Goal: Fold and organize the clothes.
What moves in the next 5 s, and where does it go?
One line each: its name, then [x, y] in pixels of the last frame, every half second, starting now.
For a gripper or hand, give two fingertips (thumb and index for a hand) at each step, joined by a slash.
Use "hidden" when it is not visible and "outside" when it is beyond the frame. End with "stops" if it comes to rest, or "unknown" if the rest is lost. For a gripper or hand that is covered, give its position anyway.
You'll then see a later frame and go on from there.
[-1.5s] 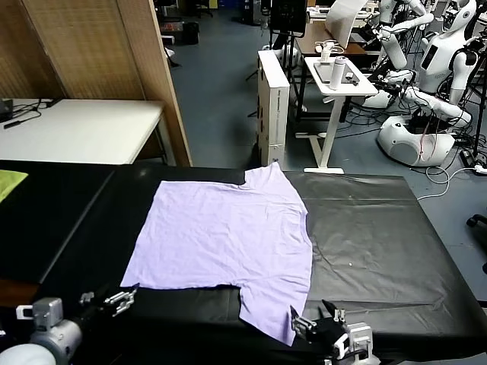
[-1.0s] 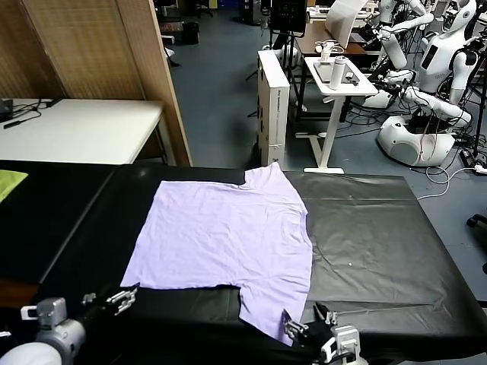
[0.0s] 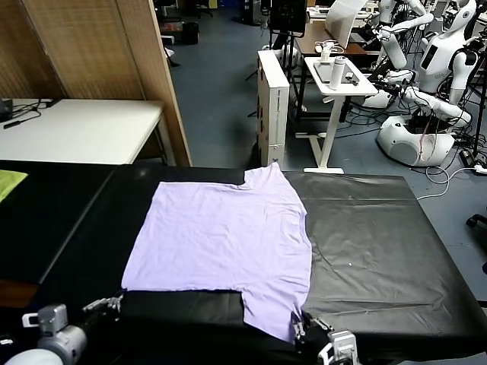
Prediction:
lavender T-shirt: [231, 243] [230, 244] [229, 245] [229, 241] [228, 233] [228, 230] [228, 230] [228, 230] [228, 230] [228, 230] [228, 236]
robot's left gripper: [127, 289]/[130, 289] [118, 296]/[121, 296] [120, 276]/[123, 276] [125, 252]/[128, 251] [126, 245]/[128, 245] [131, 241]/[134, 240] [131, 242]/[134, 242] [118, 247]/[147, 244] [119, 259]/[147, 256] [127, 259]/[141, 258] [127, 264]/[130, 264]
robot's right gripper: [299, 308]/[296, 308] [306, 313]/[303, 313] [299, 284]/[296, 285] [297, 250]/[294, 250] [293, 236]/[290, 236] [293, 232]/[291, 233] [299, 233]/[285, 234] [317, 243]/[288, 248] [321, 261]/[292, 268] [305, 266]/[300, 267] [315, 284]/[312, 285]

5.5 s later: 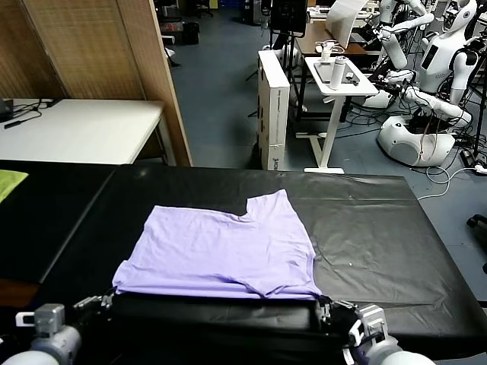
lavender T-shirt: [224, 252] [224, 262] stops
robot's left gripper: [118, 287]/[121, 287] [116, 299]/[121, 298] [99, 295]/[134, 291] [110, 249]/[140, 246] [114, 210]/[141, 208] [133, 203]/[158, 202] [143, 212]/[168, 211] [144, 213]/[168, 212] [146, 211]/[169, 210] [155, 211]/[162, 211] [157, 210]/[161, 210]
robot's right gripper: [318, 297]/[316, 298] [317, 305]/[308, 308] [327, 281]/[295, 291] [319, 220]/[290, 225] [315, 203]/[289, 204] [308, 203]/[283, 205] [303, 204]/[279, 205] [300, 205]/[278, 206] [297, 205]/[277, 205] [293, 206]/[282, 206] [288, 207]/[286, 207]

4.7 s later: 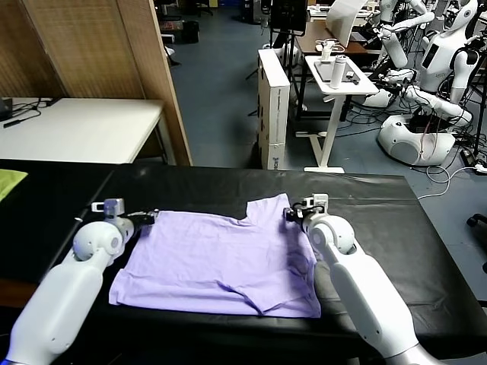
lavender T-shirt: [224, 263] [223, 264] [222, 264] [221, 265] [219, 271] [218, 276] [218, 278] stops
robot's left gripper: [157, 211]/[162, 211] [156, 209]/[160, 209] [151, 210]/[154, 210] [142, 219]/[145, 219] [139, 230]/[143, 230] [138, 238]/[142, 238] [141, 246]/[145, 246] [134, 248]/[138, 248] [133, 253]/[137, 253] [124, 261]/[129, 260] [125, 273]/[129, 272]
robot's right gripper: [288, 207]/[286, 207] [289, 204]/[286, 204] [295, 205]/[293, 205] [297, 209]/[295, 209] [303, 233]/[300, 233] [307, 253]/[305, 254] [305, 264]/[303, 265] [306, 269]/[303, 270] stops

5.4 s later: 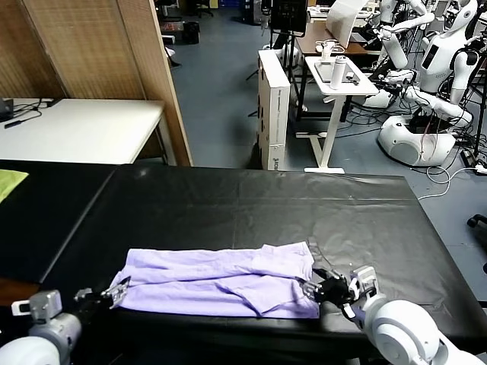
robot's left gripper: [109, 279]/[135, 275] [101, 257]/[132, 252] [115, 249]/[144, 245] [121, 253]/[146, 249] [134, 252]/[137, 252] [134, 244]/[137, 243] [104, 250]/[132, 245] [103, 246]/[131, 240] [109, 255]/[135, 250] [104, 268]/[130, 264] [114, 274]/[139, 269]
robot's right gripper: [316, 264]/[292, 273] [321, 239]/[294, 244] [317, 237]/[292, 240] [312, 240]/[291, 242] [304, 242]/[301, 243] [305, 246]/[302, 246] [324, 230]/[297, 233] [337, 228]/[310, 230] [352, 229]/[325, 230] [364, 238]/[336, 238] [364, 239]/[336, 239]

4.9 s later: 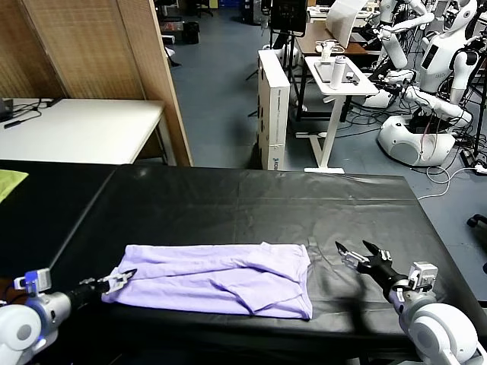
lavender T-shirt: [212, 279] [212, 279] [211, 279] [209, 278] [174, 275] [189, 275] [208, 275] [214, 275] stops
orange snack bag: hidden hidden hidden hidden [473, 92] [431, 94] [394, 93] [398, 92] [403, 92] hidden hidden
human hand on the right: outside outside outside outside [482, 88]/[472, 95] [441, 90]/[428, 96] [404, 85]/[393, 94] [409, 84]/[399, 94] [413, 83]/[404, 94] outside outside
robot's left gripper: [114, 274]/[139, 269] [117, 273]/[140, 267] [122, 274]/[143, 267] [132, 270]/[136, 269] [106, 261]/[110, 260] [119, 252]/[123, 252] [191, 256]/[194, 256] [225, 256]/[228, 255] [232, 260]/[235, 259] [235, 265]/[243, 264] [214, 257]/[240, 252]
robot's right gripper: [364, 239]/[336, 239] [363, 239]/[335, 239] [361, 239]/[333, 239] [359, 240]/[331, 241] [358, 240]/[330, 239] [364, 244]/[335, 243] [375, 257]/[344, 256] [375, 262]/[345, 261] [374, 263]/[344, 263] [366, 260]/[336, 261] [328, 255]/[300, 264]

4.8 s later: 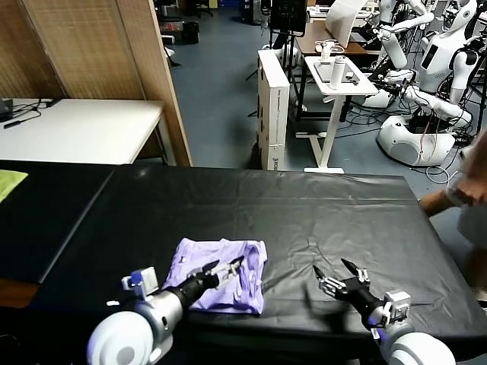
robot's left gripper: [225, 266]/[250, 262] [184, 247]/[211, 243] [171, 252]/[199, 248] [167, 259]/[196, 255] [166, 262]/[195, 258] [165, 266]/[194, 262] [163, 268]/[192, 263] [161, 259]/[189, 256] [164, 256]/[191, 250] [168, 262]/[193, 255] [173, 265]/[194, 256]
robot's right gripper: [348, 257]/[319, 262] [299, 248]/[272, 264] [272, 246]/[246, 264] [270, 245]/[244, 262] [286, 241]/[260, 253] [270, 240]/[243, 251] [279, 241]/[253, 255] [289, 232]/[262, 242] [301, 229]/[274, 237] [303, 232]/[276, 240] [304, 232]/[276, 241]

